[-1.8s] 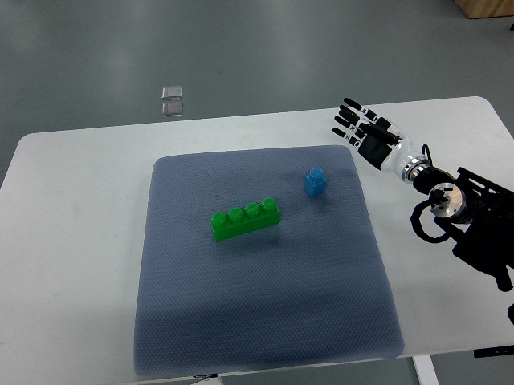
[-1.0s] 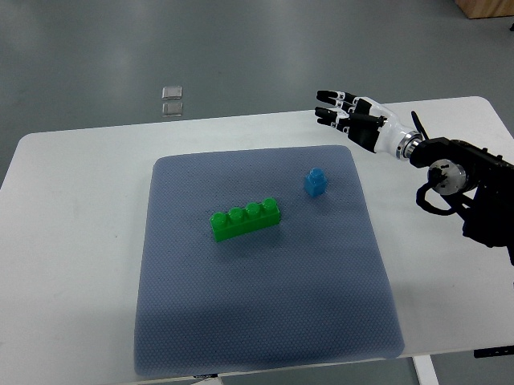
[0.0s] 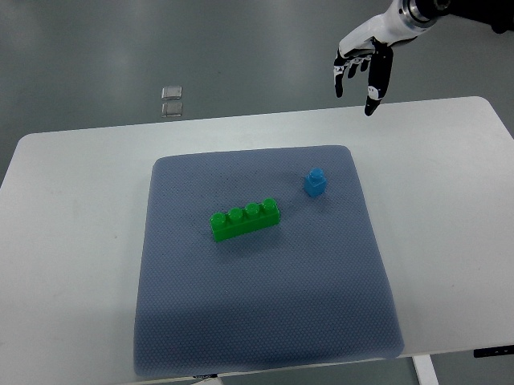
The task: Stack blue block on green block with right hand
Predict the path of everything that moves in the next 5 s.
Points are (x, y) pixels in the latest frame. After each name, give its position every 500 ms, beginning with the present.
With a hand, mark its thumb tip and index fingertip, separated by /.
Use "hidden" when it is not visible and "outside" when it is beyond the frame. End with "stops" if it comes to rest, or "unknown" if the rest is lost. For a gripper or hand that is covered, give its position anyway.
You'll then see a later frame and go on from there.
small blue block: (315, 182) (315, 182) (315, 182) (315, 182) (315, 182) (314, 182) (315, 181) (313, 169) (287, 150) (253, 161) (247, 185)
right robot hand: (368, 114)/(339, 96) (324, 149)/(300, 129) (307, 178)/(288, 157) (312, 190)/(294, 170) (317, 192)/(300, 175) (318, 190)/(303, 177) (317, 187)/(304, 177) (316, 175)/(302, 165) (290, 156)/(275, 146) (256, 166)/(241, 155) (250, 192)/(236, 179)

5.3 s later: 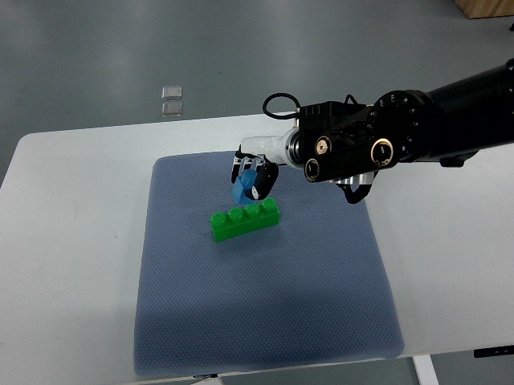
small blue block: (245, 188) (246, 197) (244, 202) (248, 197) (251, 199) (254, 202) (257, 204) (253, 203) stops
right robot hand: (247, 195)/(233, 182) (248, 205)/(234, 191) (249, 209)/(234, 195) (252, 203)/(239, 189) (255, 205)/(241, 191) (257, 208)/(243, 194) (259, 210)/(245, 197) (254, 209)/(240, 197) (252, 211)/(238, 198) stops

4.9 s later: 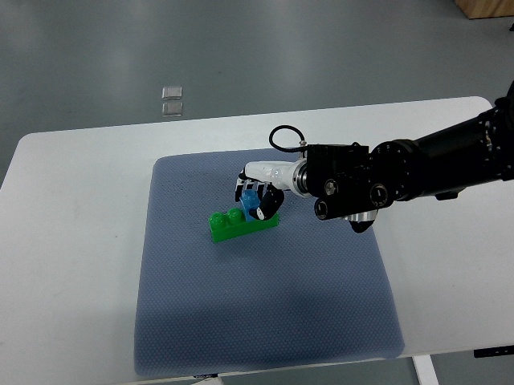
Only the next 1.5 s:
right robot hand: (251, 213)/(237, 201) (253, 214)/(239, 201) (252, 185)/(238, 160) (251, 156)/(236, 120)

